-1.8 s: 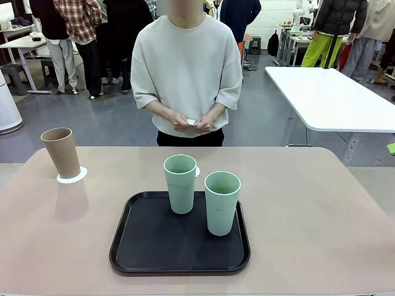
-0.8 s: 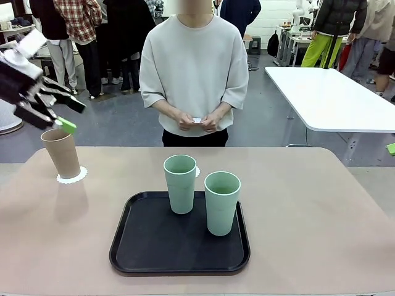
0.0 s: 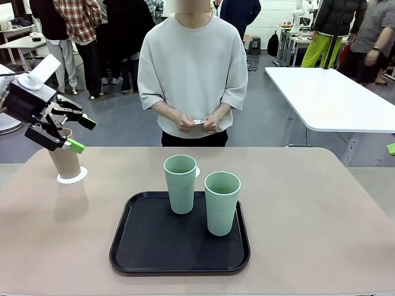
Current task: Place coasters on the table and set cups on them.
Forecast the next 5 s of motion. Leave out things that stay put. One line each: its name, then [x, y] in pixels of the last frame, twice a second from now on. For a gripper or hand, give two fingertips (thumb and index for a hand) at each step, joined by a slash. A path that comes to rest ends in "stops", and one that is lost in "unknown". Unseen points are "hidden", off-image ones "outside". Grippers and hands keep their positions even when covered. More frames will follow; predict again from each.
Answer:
robot's left gripper: [83, 149]/[95, 127] [112, 163]/[117, 137] [140, 194]/[144, 170] [150, 197]/[155, 175] [149, 198]/[155, 175] [156, 199]/[162, 179] [160, 200]/[166, 180] [166, 200]/[172, 179] [176, 201]/[182, 181] [182, 203]/[188, 182] [185, 201]/[191, 183]

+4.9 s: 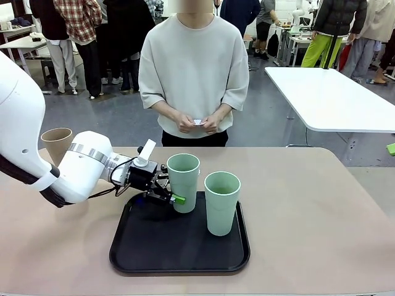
green plastic cup: [183, 183] [182, 172] [180, 162] [175, 137] [174, 129] [176, 125] [182, 131] [185, 141] [186, 144] [187, 147] [186, 148]
robot's left gripper: [189, 196]/[191, 189] [188, 195]/[191, 188] [184, 183]/[190, 165] [176, 152]/[184, 136] [176, 153]/[184, 137] [178, 142]/[183, 129] [186, 146]/[189, 133] [188, 157]/[192, 143] [189, 159]/[192, 145] [190, 162]/[192, 148] [189, 163]/[191, 149]

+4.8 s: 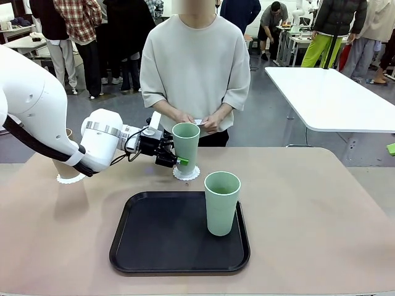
white paper coaster: [198, 122] [198, 122] [198, 122] [197, 122] [197, 122] [197, 122] [197, 122] [195, 122] [189, 123] [184, 123] [191, 123]
hand on the left: [195, 122]/[197, 125] [195, 122]/[197, 126] [195, 123]/[197, 126] [194, 123]/[196, 126] [194, 123]/[196, 126] [194, 122]/[196, 125] [194, 122]/[196, 125] [191, 122]/[193, 126] [186, 123]/[187, 126] [181, 124]/[182, 128] [187, 124]/[189, 127]
hand on the right: [202, 121]/[201, 125] [202, 122]/[201, 126] [201, 122]/[201, 126] [201, 122]/[200, 126] [201, 122]/[200, 126] [201, 122]/[200, 125] [201, 121]/[200, 125] [198, 122]/[198, 126] [193, 123]/[193, 126] [188, 123]/[188, 127] [194, 123]/[194, 127]
robot's left gripper: [189, 162]/[191, 148] [190, 166]/[192, 152] [190, 165]/[192, 151] [187, 167]/[189, 152] [180, 169]/[184, 154] [153, 157]/[160, 139] [87, 147]/[103, 128] [59, 160]/[79, 141] [57, 152]/[77, 134] [57, 154]/[76, 135] [34, 180]/[41, 167]

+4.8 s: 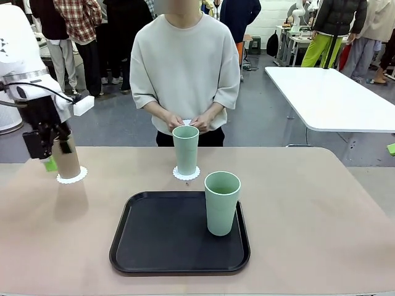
white paper coaster: [187, 123] [196, 123] [199, 124] [201, 125] [202, 125] [203, 125] [209, 125] [256, 146] [299, 169] [302, 172] [302, 173]
hand on the left: [184, 124]/[185, 127] [193, 123]/[194, 127] [196, 124]/[197, 128] [197, 125]/[198, 128] [198, 125]/[199, 128] [199, 125]/[200, 128] [201, 126]/[200, 129] [198, 127]/[196, 130] [194, 126]/[191, 129] [192, 125]/[190, 129] [183, 128]/[182, 134]
hand on the right: [191, 123]/[191, 126] [200, 123]/[200, 127] [203, 124]/[203, 128] [205, 125]/[205, 128] [206, 125]/[206, 129] [208, 125]/[208, 129] [214, 125]/[214, 128] [263, 144]/[264, 144] [284, 155]/[288, 154] [230, 134]/[233, 138] [186, 128]/[185, 134]
robot's left gripper: [52, 171]/[67, 155] [5, 175]/outside outside [26, 168]/[12, 180] outside outside stops
robot's right gripper: outside/[392, 151] outside/[392, 151] outside/[392, 151] outside/[392, 151] outside/[392, 151] outside/[392, 151] outside/[392, 151] outside/[392, 151] outside/[392, 151] outside/[392, 151] outside/[389, 160]

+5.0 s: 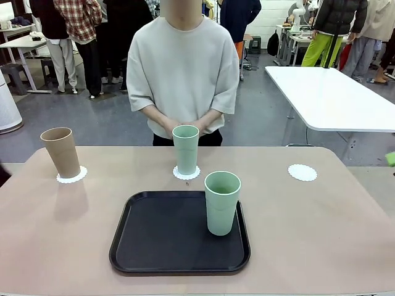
hand on the left: [183, 128]/[182, 134] [177, 129]/[175, 138] [179, 129]/[178, 137] [193, 127]/[192, 135] [205, 125]/[202, 131] [181, 136]/[180, 144] [178, 139]/[177, 147] stops
hand on the right: [186, 128]/[185, 134] [180, 129]/[176, 136] [182, 129]/[179, 136] [195, 126]/[192, 135] [199, 120]/[198, 134] [194, 135]/[193, 144] [194, 138]/[193, 146] stops
robot's right gripper: outside/[389, 160] [349, 170]/[353, 180] [333, 161]/[337, 172] [316, 164]/[322, 182] [278, 182]/[283, 203] [268, 185]/[276, 206] [268, 185]/[276, 206] [262, 185]/[270, 208] [249, 194]/[255, 218] [244, 194]/[250, 217] [240, 194]/[247, 218]

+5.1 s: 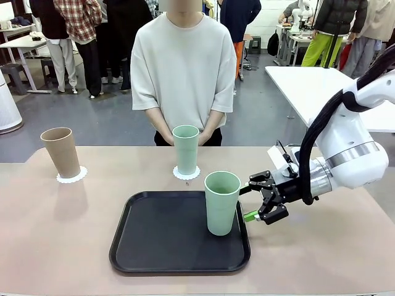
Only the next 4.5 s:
green plastic cup: [221, 202] [221, 202] [220, 202] [219, 203] [219, 203] [220, 203] [224, 196] [231, 184] [244, 165] [259, 145]
robot's right gripper: [239, 194]/[245, 218] [233, 192]/[240, 216] [227, 191]/[233, 214] [223, 194]/[229, 217] [219, 198]/[225, 220] [212, 200]/[219, 221] [208, 208]/[210, 214] [214, 191]/[222, 211] [252, 144]/[261, 157] [251, 144]/[260, 157]

